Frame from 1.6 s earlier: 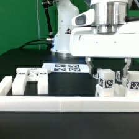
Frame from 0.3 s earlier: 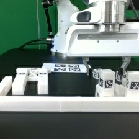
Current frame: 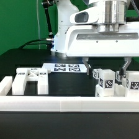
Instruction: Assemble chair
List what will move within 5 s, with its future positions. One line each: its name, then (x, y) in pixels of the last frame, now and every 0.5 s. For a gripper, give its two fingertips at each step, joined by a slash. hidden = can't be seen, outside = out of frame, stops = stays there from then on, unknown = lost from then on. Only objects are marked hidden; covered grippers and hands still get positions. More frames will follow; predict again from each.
gripper: (93, 74)/(120, 75) (100, 74)/(113, 75) (100, 74)/(112, 75) (100, 74)/(110, 75) (103, 74)/(108, 76) (104, 74)/(107, 76) (97, 73)/(114, 77) (93, 74)/(117, 76) (93, 75)/(120, 76) (98, 75)/(114, 76) (100, 75)/(112, 76)

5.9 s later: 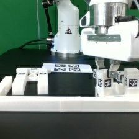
white chair leg: (105, 83) (106, 83) (102, 82) stops
white chair leg: (132, 83) (132, 83) (130, 84) stops
gripper: (104, 75)/(111, 76) (107, 74)/(110, 76) (107, 74)/(107, 76) (105, 70)/(107, 74) (104, 62)/(113, 65) (103, 62)/(113, 66) (96, 60)/(111, 62) (91, 61)/(115, 63) (88, 62)/(114, 62) (89, 65)/(114, 66) (89, 70)/(114, 71)

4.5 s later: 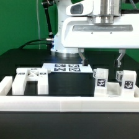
white chair leg: (101, 83) (101, 83) (101, 83) (101, 83) (101, 83) (101, 82) (101, 82) (95, 85) (90, 88) (88, 85) (87, 85)
white chair leg: (129, 84) (129, 84) (129, 84) (129, 84) (129, 84) (129, 84) (128, 84) (122, 86) (117, 89) (113, 86) (111, 88)
white chair seat: (114, 93) (114, 93) (114, 93) (114, 93) (114, 93) (114, 92) (114, 92) (108, 81) (104, 77) (102, 72) (102, 72)
gripper: (89, 65)/(114, 66) (89, 70)/(114, 71) (89, 78)/(113, 80) (87, 82)/(111, 84) (88, 88)/(111, 90) (90, 90)/(110, 92) (94, 90)/(106, 91) (89, 82)/(100, 83) (86, 75)/(98, 76) (84, 72)/(95, 72) (83, 70)/(94, 71)

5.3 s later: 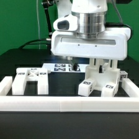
white chair backrest: (32, 79) (32, 79) (32, 79) (32, 79) (32, 79) (32, 79) (32, 79) (32, 79) (32, 79) (32, 79) (39, 70)
gripper: (78, 70)/(99, 72) (64, 67)/(88, 68) (58, 67)/(82, 68) (39, 69)/(63, 71) (30, 70)/(53, 70) (30, 72)/(53, 72) (32, 76)/(55, 75) (31, 82)/(53, 82) (33, 85)/(54, 85) (39, 85)/(48, 85) (41, 84)/(50, 84)

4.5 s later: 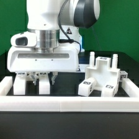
white chair backrest: (32, 79) (39, 70) (45, 61) (50, 57) (58, 53) (69, 47) (78, 43) (91, 45) (99, 47) (102, 48) (103, 48)
gripper: (39, 85)/(48, 85) (41, 84)/(50, 84) (51, 66)/(61, 66) (54, 60)/(64, 60) (52, 59)/(61, 59) (70, 46)/(79, 46) (72, 46)/(82, 46) (95, 46)/(106, 46) (98, 48)/(109, 48) (103, 49)/(114, 49) (106, 50)/(117, 50)

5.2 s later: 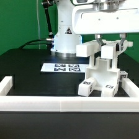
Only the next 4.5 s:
white chair backrest: (104, 48) (105, 47) (105, 48) (104, 49) (104, 49) (104, 48) (107, 49) (106, 49) (105, 49) (105, 50)
gripper: (106, 50)/(117, 50) (107, 49)/(118, 49) (108, 49)/(119, 49) (107, 51)/(117, 51) (107, 51)/(117, 51) (107, 51)/(117, 51) (109, 51)/(120, 51) (109, 51)/(120, 51) (107, 51)/(118, 51) (108, 52)/(118, 52)

